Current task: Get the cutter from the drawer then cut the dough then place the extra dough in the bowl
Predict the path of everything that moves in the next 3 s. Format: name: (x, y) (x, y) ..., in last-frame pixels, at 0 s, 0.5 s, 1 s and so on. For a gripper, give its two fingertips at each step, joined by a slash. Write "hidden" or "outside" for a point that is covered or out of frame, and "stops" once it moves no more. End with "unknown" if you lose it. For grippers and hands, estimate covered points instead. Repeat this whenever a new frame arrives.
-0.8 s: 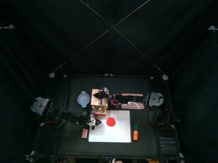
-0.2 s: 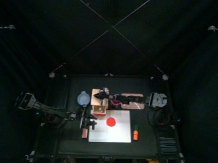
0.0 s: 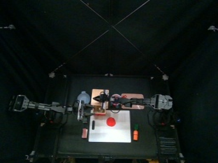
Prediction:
left gripper: (94, 107)/(94, 114) (87, 103)/(87, 110) (87, 103)/(87, 110) (87, 103)/(87, 110) (87, 103)/(87, 110) stops
right gripper: (93, 99)/(93, 98) (98, 110)/(98, 109) (99, 110)/(99, 108) (99, 110)/(99, 108) (100, 110)/(100, 108) stops

